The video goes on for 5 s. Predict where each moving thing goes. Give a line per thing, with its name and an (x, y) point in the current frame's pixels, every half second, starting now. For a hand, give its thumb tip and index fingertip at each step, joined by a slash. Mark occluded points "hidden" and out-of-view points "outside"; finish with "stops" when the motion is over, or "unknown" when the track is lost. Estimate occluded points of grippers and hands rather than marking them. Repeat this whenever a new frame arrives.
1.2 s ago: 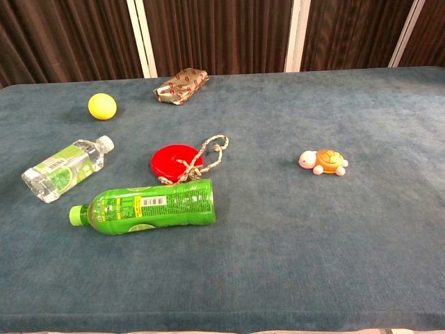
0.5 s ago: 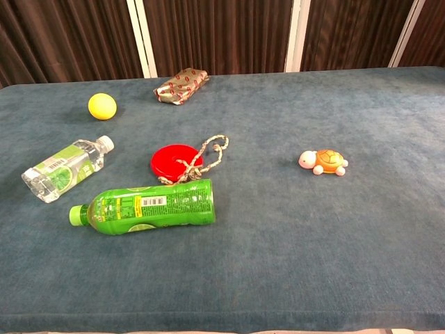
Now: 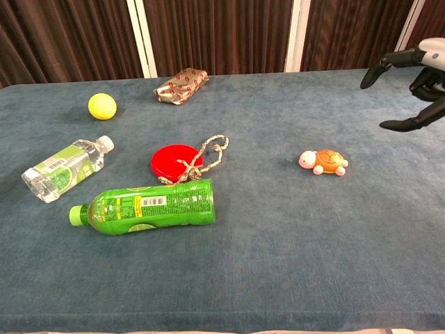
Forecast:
orange and pink toy turtle: (324, 161) (324, 161) (324, 161) (325, 161) (332, 156) (332, 160) (332, 160) (335, 160) (345, 159) stops
black and silver robot hand: (380, 125)/(362, 87) (342, 147)/(329, 118) (330, 163)/(320, 139) (327, 167)/(320, 149) (330, 159)/(328, 146) (336, 164)/(327, 143) (340, 171)/(329, 135) (334, 172)/(328, 146) (334, 164)/(347, 153) (344, 171)/(343, 139) (371, 173)/(353, 113)

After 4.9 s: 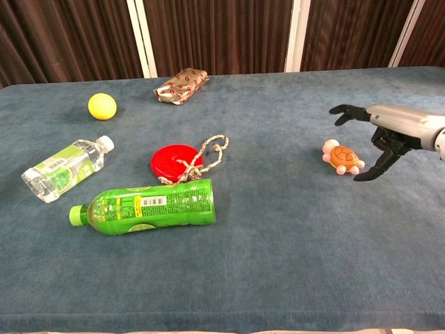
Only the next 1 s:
black and silver robot hand: (355, 179)/(337, 125) (437, 148)/(419, 68) outside

